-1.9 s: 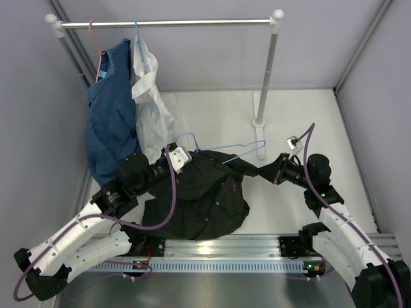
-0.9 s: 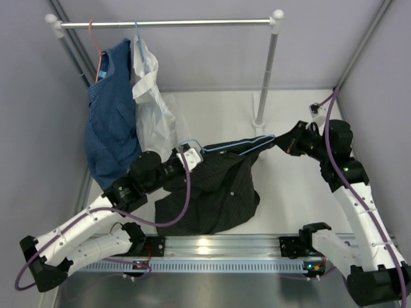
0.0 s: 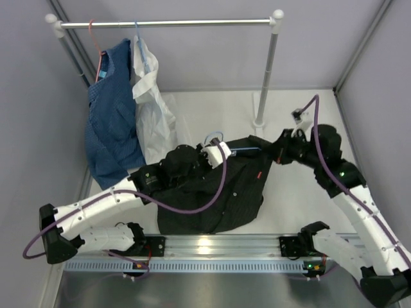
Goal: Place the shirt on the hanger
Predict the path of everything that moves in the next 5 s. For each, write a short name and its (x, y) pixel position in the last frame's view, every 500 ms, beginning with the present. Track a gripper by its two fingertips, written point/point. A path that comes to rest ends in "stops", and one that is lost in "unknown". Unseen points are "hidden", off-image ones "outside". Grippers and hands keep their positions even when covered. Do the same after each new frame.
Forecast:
black pinstriped shirt: (217, 189) (224, 186) (226, 189) (232, 200) (239, 204) (252, 197) (258, 194) (267, 195) (269, 196) (263, 204) (258, 207)
light blue wire hanger: (229, 153) (242, 143) (241, 154) (255, 180) (269, 193) (302, 180) (310, 174) (314, 168) (313, 166) (290, 178) (273, 186)
robot's left gripper: (213, 156)/(214, 157) (236, 143)/(237, 144) (227, 156)/(228, 157) (242, 184)/(242, 186) (242, 167)/(245, 195) (184, 148)/(201, 171) (203, 155)/(203, 155) (186, 153)/(186, 153) (182, 154)/(185, 154) (204, 137)/(220, 158) (246, 173)/(247, 193)
robot's right gripper: (262, 150)/(262, 150) (233, 175)/(234, 175) (277, 168)/(286, 159) (242, 179)/(247, 165) (246, 176)/(246, 176) (294, 153)/(295, 153) (299, 148)/(299, 148) (319, 144)/(320, 144) (318, 146)/(318, 146) (286, 161)/(286, 161) (261, 173)/(261, 173)

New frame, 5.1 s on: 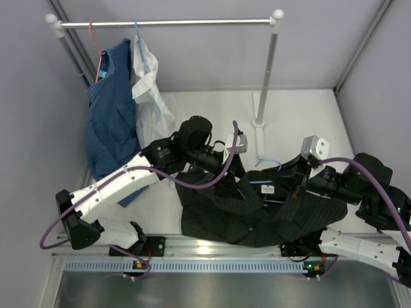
black pinstriped shirt: (258, 207) (256, 207) (256, 205) (256, 208) (250, 210) (247, 210) (249, 202) (253, 172) (245, 139) (232, 119) (229, 118)
light blue wire hanger: (270, 186) (270, 180) (270, 178) (266, 184) (259, 196) (259, 191) (276, 175) (278, 125) (254, 71) (237, 41) (231, 45)
robot's left gripper: (247, 180)/(245, 199) (247, 188)/(247, 189) (242, 180)/(242, 180) (240, 184)/(240, 185) (234, 195)/(234, 195) (233, 191)/(233, 191) (234, 158)/(236, 188) (164, 120)/(190, 132) (141, 149)/(166, 159) (139, 149)/(163, 156) (145, 154)/(168, 162)
robot's right gripper: (260, 172)/(260, 172) (260, 161)/(260, 161) (262, 159)/(262, 159) (261, 169)/(271, 152) (279, 209)/(283, 185) (270, 200)/(270, 200) (287, 188)/(287, 187) (299, 144)/(300, 144) (259, 97)/(259, 97) (236, 64)/(237, 64) (224, 76)/(224, 76)

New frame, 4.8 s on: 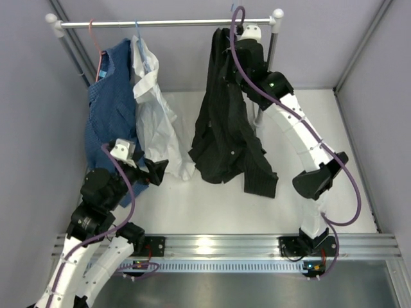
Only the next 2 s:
light blue wire hanger: (232, 42) (230, 50) stops
robot's left gripper: (144, 152)/(167, 160) (145, 154)/(168, 162) (130, 157)/(154, 157) (115, 166)/(140, 160) (119, 168)/(143, 164)
robot's right gripper: (229, 68)/(229, 68) (219, 78)/(226, 78) (232, 82)/(259, 82) (287, 148)/(315, 147) (302, 158)/(331, 159)

